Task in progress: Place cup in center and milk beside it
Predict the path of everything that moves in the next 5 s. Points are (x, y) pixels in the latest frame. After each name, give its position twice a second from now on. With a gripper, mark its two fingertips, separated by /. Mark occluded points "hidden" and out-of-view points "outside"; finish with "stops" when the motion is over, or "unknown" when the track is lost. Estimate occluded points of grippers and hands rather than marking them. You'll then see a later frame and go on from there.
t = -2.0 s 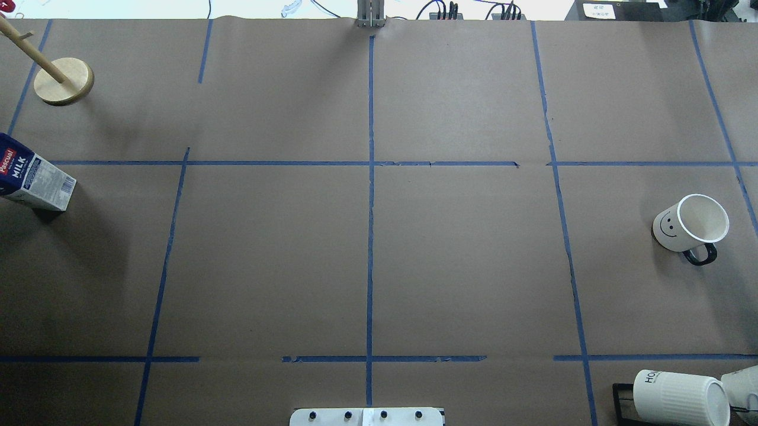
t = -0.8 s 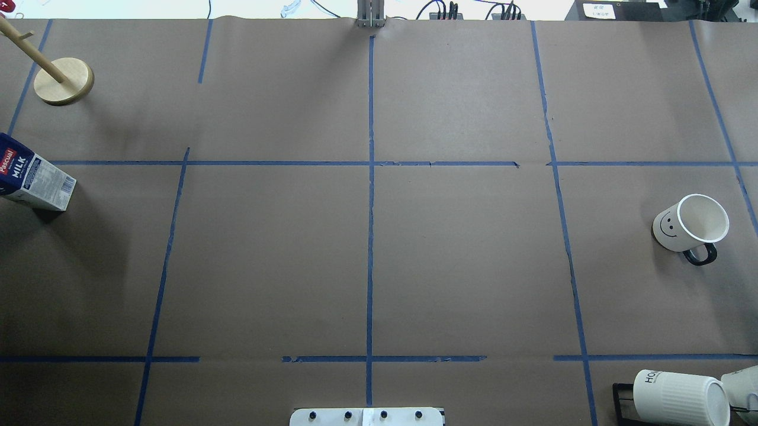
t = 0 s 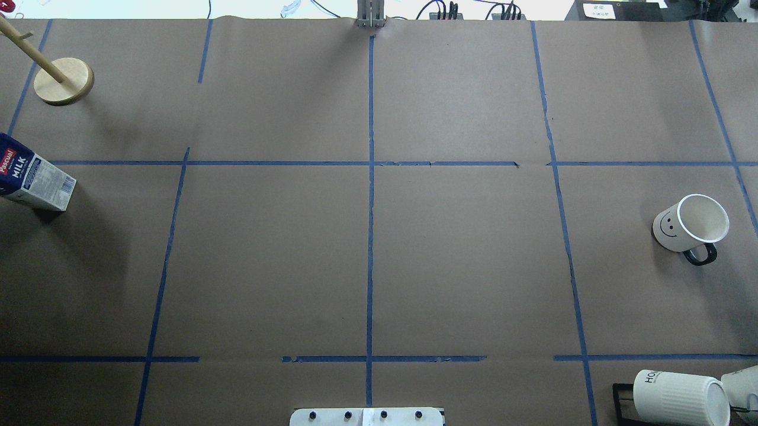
white smiley mug with black handle: (690, 226) (690, 226) (690, 226) (690, 226) (669, 211) (568, 178) (455, 171) (397, 181) (393, 187) stops
robot's right gripper: outside (739, 185)/outside (696, 207)/(734, 204) (697, 219)/(724, 216) (691, 205)/(694, 204) (599, 162)/(601, 162) (461, 164)/(464, 164) (415, 185)/(418, 185) (407, 184)/(419, 186) (456, 144)/(497, 156) (535, 146)/(580, 155)

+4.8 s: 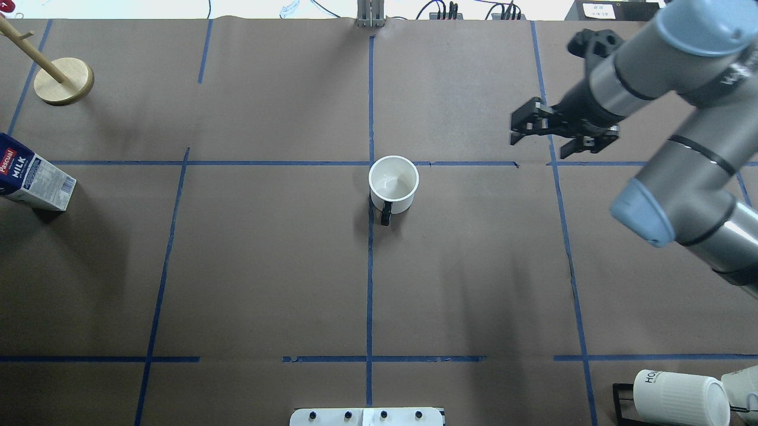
blue and white milk carton: (32, 175) (32, 175) (33, 174) (34, 172) (35, 171) (98, 151) (184, 134) (301, 172) (342, 183) stops
robot's left gripper: outside outside outside outside/(4, 160) outside/(8, 163) (24, 108)/(45, 110) (163, 120)/(186, 121) (300, 161)/(322, 161) (332, 179)/(354, 178) (337, 180)/(358, 179) (323, 176)/(372, 172)
robot's right gripper: (512, 141)/(558, 153) (540, 147)/(585, 156) stops

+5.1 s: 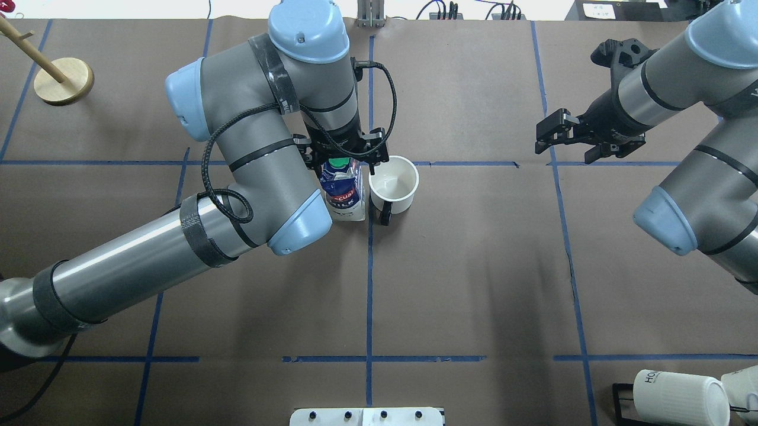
robot's left gripper: (323, 173)/(372, 169) (293, 130)/(347, 124) (196, 97)/(251, 99) outside/(16, 77) outside outside outside outside outside stops
robot's right gripper: (538, 149)/(583, 158) (539, 150)/(584, 158) (597, 126)/(644, 136) outside outside outside outside outside outside outside outside

